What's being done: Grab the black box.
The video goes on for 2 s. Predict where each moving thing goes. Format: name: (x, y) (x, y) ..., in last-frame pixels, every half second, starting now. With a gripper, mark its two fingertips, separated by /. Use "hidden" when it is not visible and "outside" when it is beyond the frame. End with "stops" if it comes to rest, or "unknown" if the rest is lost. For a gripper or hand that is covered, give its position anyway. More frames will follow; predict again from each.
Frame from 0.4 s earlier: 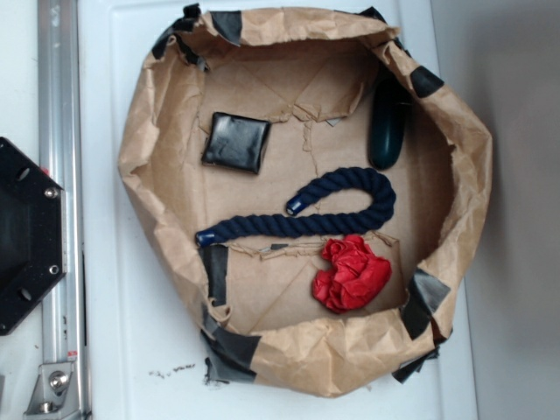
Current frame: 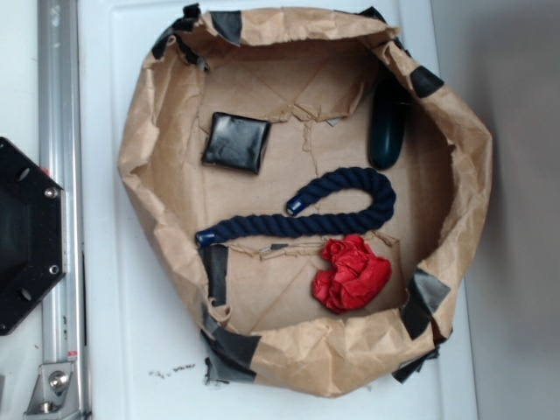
black box: (236, 143) (238, 141) (246, 132) (254, 123) (262, 115)
gripper: outside (226, 183)/(210, 133) (241, 168)/(234, 119) (255, 154)/(258, 106) (270, 140)/(282, 92)

